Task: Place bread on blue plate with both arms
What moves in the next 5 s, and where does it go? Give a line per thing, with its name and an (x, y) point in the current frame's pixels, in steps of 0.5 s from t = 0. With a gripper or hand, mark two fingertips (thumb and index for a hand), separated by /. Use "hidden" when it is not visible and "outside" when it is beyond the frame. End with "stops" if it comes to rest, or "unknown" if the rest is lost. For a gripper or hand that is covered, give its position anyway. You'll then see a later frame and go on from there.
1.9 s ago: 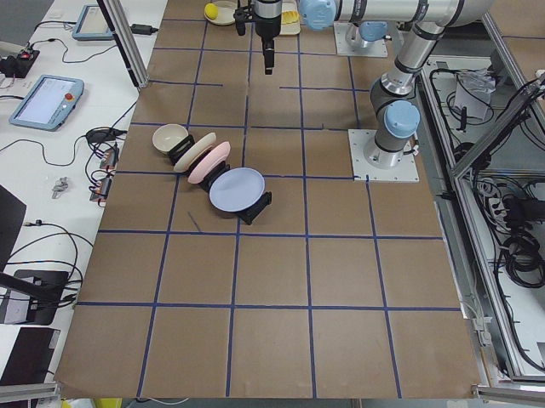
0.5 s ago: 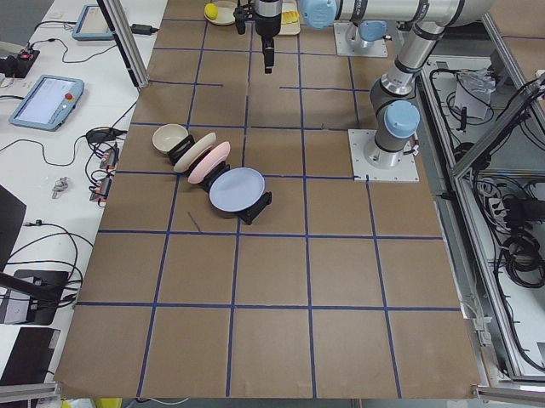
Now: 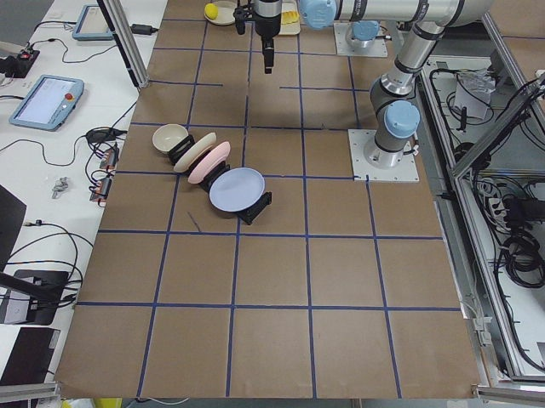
robot's left gripper: (268, 74)/(266, 56) (268, 74)/(266, 57) (268, 75)/(266, 57) (268, 74)/(266, 57) (268, 74)/(266, 57) (268, 76)/(266, 58) (268, 80)/(266, 62) (268, 80)/(266, 62) (268, 81)/(267, 63) (269, 81)/(267, 63) (266, 101)/(264, 82)
robot's right gripper: outside outside (279, 10)/(275, 3) (282, 15)/(278, 8) (281, 20)/(278, 13) (284, 23)/(281, 16) (285, 22)/(282, 17) (285, 21)/(284, 19) (287, 10)/(286, 8) outside outside

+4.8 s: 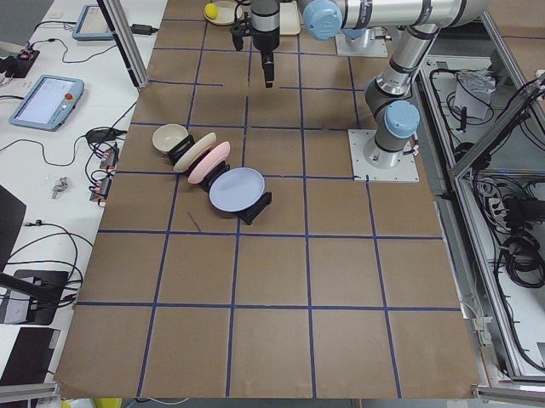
blue plate: (237, 190) (237, 190) (237, 190) (237, 190) (237, 190) (237, 190) (237, 190) (237, 190) (237, 189) (237, 188) (240, 179)
human hand on the left: outside outside outside outside outside (25, 5)/(32, 3) (42, 8)/(50, 10) (47, 8)/(56, 11) stops
robot's left gripper: (269, 88)/(266, 70) (264, 123)/(261, 101) (255, 159)/(255, 135) (245, 185)/(248, 159) (241, 197)/(244, 171) (236, 204)/(240, 178) (227, 222)/(230, 196) (227, 221)/(230, 198) (230, 218)/(231, 203) (229, 211)/(230, 209) (231, 204)/(231, 203)

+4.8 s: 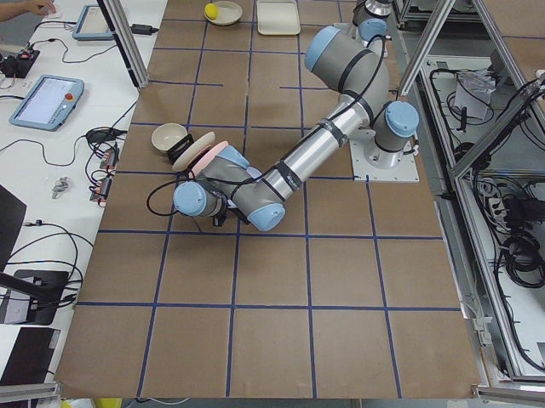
blue plate: (237, 188) (246, 165) (255, 143) (258, 117) (255, 87) (252, 76) (247, 78) (246, 83) stops
human hand on the left: (49, 8)/(56, 11) (50, 8)/(58, 11) (51, 8)/(60, 12) (52, 7)/(60, 11) (51, 7)/(58, 11) (51, 7)/(58, 10) (51, 6)/(58, 9) (55, 5)/(63, 8) (58, 4)/(66, 7) stops
robot's left gripper: (228, 208)/(229, 206) (237, 198)/(237, 197) (248, 173)/(249, 171) (252, 130)/(252, 128) (245, 97)/(245, 95) (235, 88)/(236, 87) (236, 87)/(236, 86) (237, 90)/(239, 86) (231, 97)/(236, 79) (240, 98)/(244, 78) (244, 75)/(249, 58)
robot's right gripper: outside outside outside outside outside outside outside outside (260, 18)/(260, 17) (245, 56)/(245, 55) (244, 75)/(244, 74)

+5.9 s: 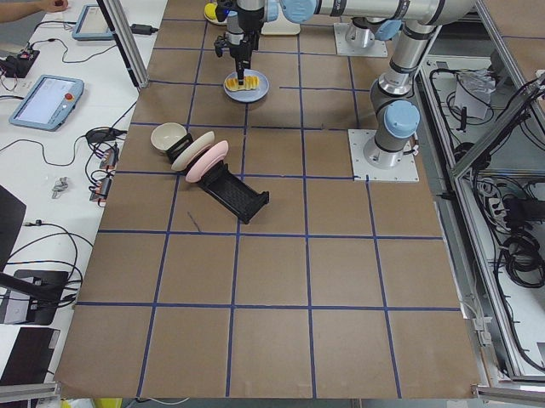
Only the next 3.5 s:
robot's right gripper: (242, 85)/(241, 79) (240, 76)/(240, 65) (235, 22)/(237, 9) outside outside outside outside outside

